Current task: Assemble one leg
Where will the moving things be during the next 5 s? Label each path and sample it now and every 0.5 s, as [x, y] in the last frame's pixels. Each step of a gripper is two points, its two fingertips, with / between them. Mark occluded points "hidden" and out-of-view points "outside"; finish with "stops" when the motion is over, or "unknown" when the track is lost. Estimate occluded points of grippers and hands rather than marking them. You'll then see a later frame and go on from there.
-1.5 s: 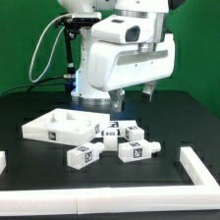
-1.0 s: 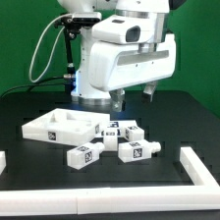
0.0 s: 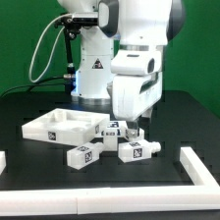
white table leg: [138, 151] [145, 145] [152, 139] [159, 132] [165, 133] [171, 133] [176, 133] stops
gripper: [135, 136]/[145, 127] [138, 156]/[144, 144] [140, 154]/[142, 148] [165, 136]/[168, 131] [170, 128]/[174, 124] [181, 134]/[185, 130] [176, 128]/[185, 121] [133, 109]/[145, 101] [130, 114]/[143, 106] [93, 137]/[109, 125] [85, 136]/[104, 125]

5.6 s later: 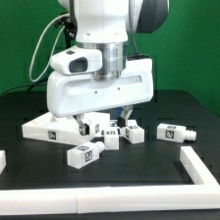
white table leg: [85, 155] [85, 155] [85, 155] [79, 154] [55, 157] [43, 160] stops
gripper: [88, 134]/[118, 127] [74, 138]/[107, 138] [64, 151]/[96, 152] [67, 156]/[85, 157] [36, 158]/[51, 157] [33, 163]/[49, 162] [24, 128]/[55, 124] [25, 127]/[55, 120] [33, 122]/[51, 114] [43, 131]/[60, 121] [44, 142]/[60, 132]

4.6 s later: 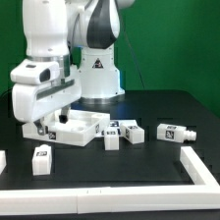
white square tabletop: [66, 126] [67, 127] [68, 127] [76, 117] [83, 106] [92, 100] [108, 108] [124, 118] [134, 128] [143, 138] [150, 149]
gripper: [44, 135]/[60, 125] [46, 141]/[58, 133] [51, 135]/[52, 134] [54, 101]/[56, 101] [54, 101]/[56, 101] [54, 101]/[56, 101] [63, 103]/[65, 103] [85, 116]/[88, 116] [88, 119]/[90, 119] [102, 143]/[105, 143] [100, 151]/[103, 151]

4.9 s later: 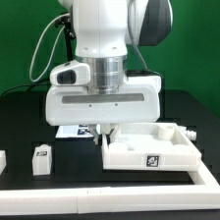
white square tabletop: [150, 146] [150, 159] [150, 166] stops
white table leg: hidden hidden hidden [111, 138] [111, 138] [111, 138] [111, 138] hidden hidden [117, 126] [133, 111]
gripper: [102, 145]/[104, 145] [101, 169]/[104, 169] [99, 172]/[103, 172] [88, 149]/[119, 149] [90, 132]/[123, 131] [100, 123]/[131, 121] [100, 132]/[130, 130] [98, 138]/[128, 137] [96, 140]/[125, 139] [106, 134]/[119, 133] [130, 102]/[144, 102]

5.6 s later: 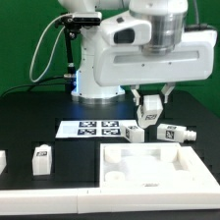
white table leg: [150, 111] [156, 120] [172, 125] [186, 136] [188, 146] [187, 150] [185, 148] [184, 147] [186, 154] [186, 157] [186, 157]
gripper: [144, 104]/[159, 103] [147, 108]/[164, 107] [169, 109]/[186, 108] [182, 119]/[199, 117] [177, 130]/[194, 129] [177, 134]/[193, 133] [175, 128]/[192, 127] [173, 131]/[190, 129] [174, 140]/[191, 139] [176, 142]/[192, 141] [167, 144]/[201, 141]

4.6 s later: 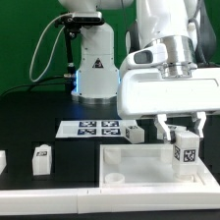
gripper: [176, 142]/[192, 141] [168, 142]/[205, 139] [171, 153]/[211, 148] [167, 149]/[203, 145] [176, 148]/[195, 147] [179, 148]/[194, 151] [180, 147]/[192, 152] [171, 147]/[212, 150] [169, 149]/[209, 146] [180, 148]/[198, 147] [178, 147]/[196, 149]

